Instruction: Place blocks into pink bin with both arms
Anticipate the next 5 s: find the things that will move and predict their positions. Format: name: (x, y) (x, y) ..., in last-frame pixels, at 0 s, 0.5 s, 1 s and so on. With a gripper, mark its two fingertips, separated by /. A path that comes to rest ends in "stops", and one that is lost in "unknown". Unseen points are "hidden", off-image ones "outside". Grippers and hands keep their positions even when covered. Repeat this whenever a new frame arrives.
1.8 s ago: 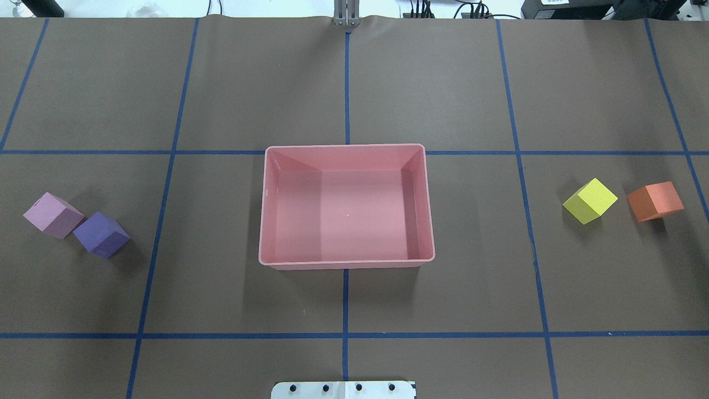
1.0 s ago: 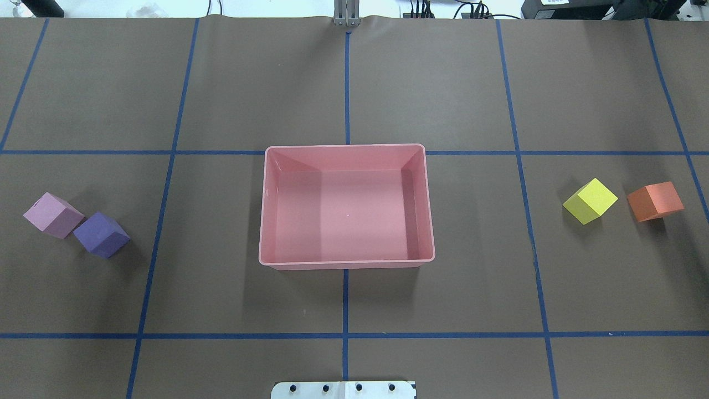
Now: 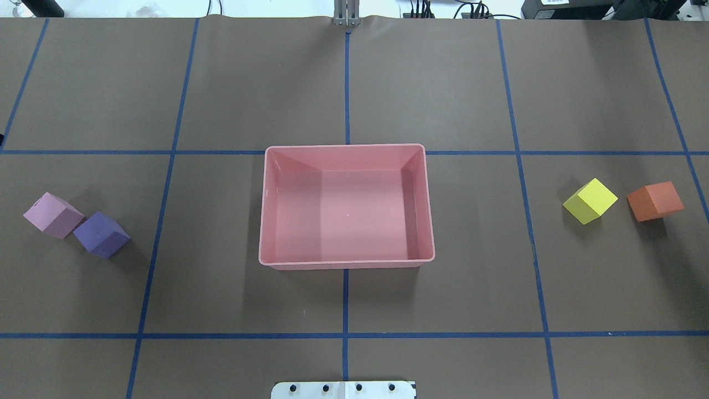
light pink block: (54, 215) (54, 215) (54, 215) (54, 215) (54, 215) (55, 215) (61, 208) (82, 178) (103, 148) (151, 140) (255, 176)
robot's left gripper: outside (26, 170)/(63, 183) (32, 190)/(66, 208) (26, 196)/(60, 215) (26, 199)/(60, 218) (30, 205)/(64, 223) (45, 214)/(74, 227) (21, 194)/(44, 203) (17, 137)/(47, 140) (146, 140)/(177, 131) (244, 183)/(275, 171)
robot's right gripper: outside outside outside outside outside outside outside outside outside (650, 146)/(685, 131) (591, 167)/(623, 149)

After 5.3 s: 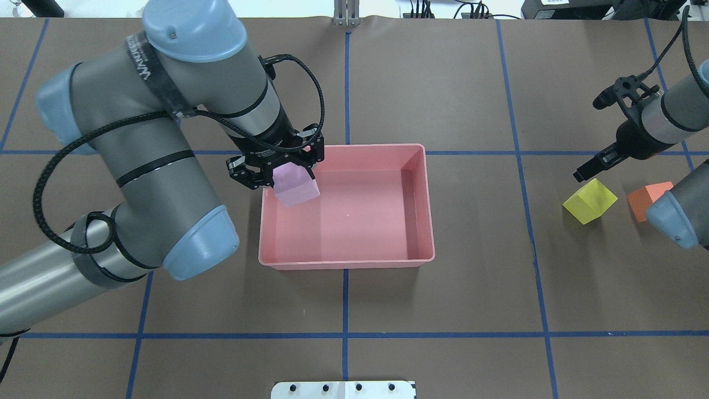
light pink block: (295, 184) (316, 191) (326, 197) (335, 203) (338, 208) (341, 214) (339, 239) (338, 246) stops
yellow block: (590, 201) (590, 201) (590, 201) (590, 201) (590, 201) (587, 200) (594, 176) (574, 138) (506, 142) (421, 168) (403, 189)
robot's left gripper: (279, 189)/(309, 177) (302, 195)/(332, 182) (311, 202)/(341, 190) (320, 207)/(349, 196) (323, 212)/(352, 201) (324, 214)/(354, 203) (320, 219)/(368, 204) (280, 189)/(331, 181) (163, 188)/(217, 192) (106, 197)/(158, 213) (85, 205)/(131, 228)
robot's right gripper: (578, 176)/(609, 158) (572, 185)/(602, 166) (574, 194)/(603, 176) (580, 201)/(609, 184) (578, 209)/(607, 191) (578, 207)/(598, 196) (586, 186)/(607, 176) (577, 140)/(597, 135) (496, 126)/(521, 127) (408, 165)/(435, 167) (379, 194)/(407, 195)

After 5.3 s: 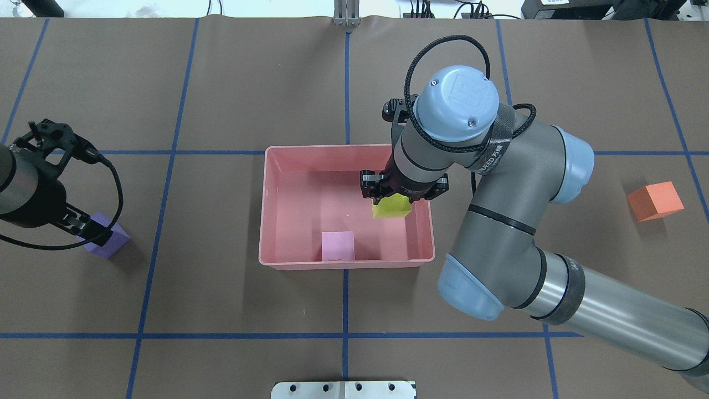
yellow block: (392, 202) (395, 206) (395, 210) (379, 215) (367, 218) stops
robot's left gripper: (63, 213)/(107, 237) (60, 222)/(103, 240) (73, 220)/(114, 236) (73, 220)/(114, 237) (77, 220)/(117, 236) (82, 224)/(121, 239) (85, 226)/(124, 242) (85, 226)/(123, 242) (84, 224)/(121, 241) stops
robot's right gripper: (377, 200)/(405, 200) (381, 203)/(408, 204) (382, 208)/(409, 209) (373, 207)/(410, 209) (367, 204)/(413, 207) (378, 181)/(426, 185) (446, 124)/(498, 130) (509, 101)/(563, 101) (521, 101)/(575, 100) (521, 103)/(575, 102) (540, 107)/(593, 102)

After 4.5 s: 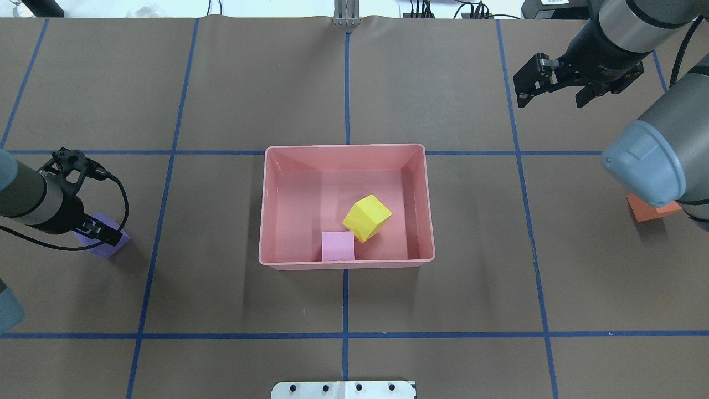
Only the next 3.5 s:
purple block: (102, 235) (102, 235) (101, 234) (94, 222) (106, 203) (141, 178) (176, 153) (194, 140)
robot's left gripper: (79, 223)/(117, 240) (80, 225)/(117, 242) (85, 225)/(121, 241) (89, 223)/(114, 234) (94, 182)/(122, 191) (147, 137)/(180, 144) (172, 128)/(205, 133) (185, 135)/(219, 140)
robot's right gripper: (521, 103)/(575, 102) (540, 107)/(593, 102) (584, 119)/(634, 109) (635, 128)/(684, 112) (666, 150)/outside (674, 179)/outside (667, 190)/(701, 177) (652, 185)/(686, 176)

